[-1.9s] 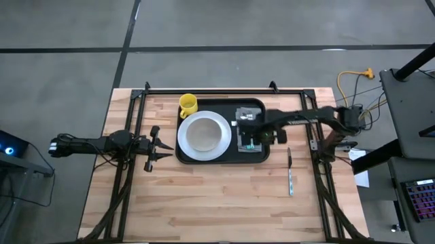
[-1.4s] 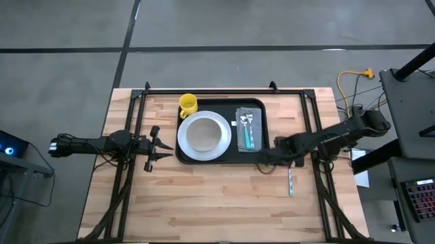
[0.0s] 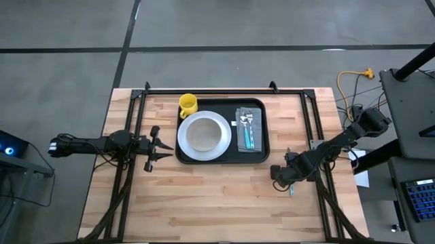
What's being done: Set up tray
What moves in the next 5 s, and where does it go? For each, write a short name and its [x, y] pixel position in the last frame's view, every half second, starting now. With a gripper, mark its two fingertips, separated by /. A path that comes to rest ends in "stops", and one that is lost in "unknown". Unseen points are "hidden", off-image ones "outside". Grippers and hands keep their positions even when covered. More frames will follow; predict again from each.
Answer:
knife with light blue handle: [290, 171] [290, 171] [290, 171] [290, 171] [290, 171] [286, 165] [282, 157] [273, 141] [263, 130] [258, 127] [257, 128]
robot's right gripper: [285, 178]/[288, 178] [285, 178]/[287, 178] [288, 176]/[291, 176] [288, 177]/[290, 177] [288, 179]/[290, 179] [287, 177]/[287, 177] [281, 163]/[281, 164] [272, 144]/[272, 144] [263, 133]/[263, 133] [256, 131]/[256, 131] [256, 132]/[256, 132]

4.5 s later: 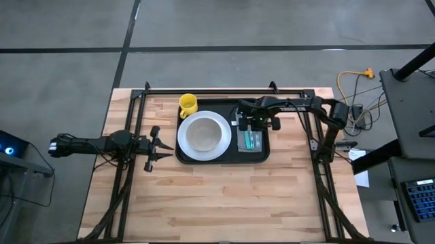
robot's right gripper: [256, 131]/[256, 131] [256, 132]/[256, 132] [257, 135]/[257, 135] [255, 134]/[255, 134] [255, 134]/[255, 134] [252, 134]/[256, 134] [249, 131]/[253, 132] [244, 122]/[247, 122] [231, 126]/[234, 124] [211, 166]/[211, 162] [216, 153]/[215, 150]

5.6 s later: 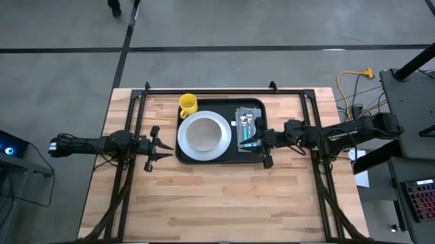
robot's right gripper: [241, 147]/[240, 143] [261, 145]/[260, 141] [275, 137]/[276, 134] [273, 141]/[273, 138] [274, 145]/[274, 142] stops

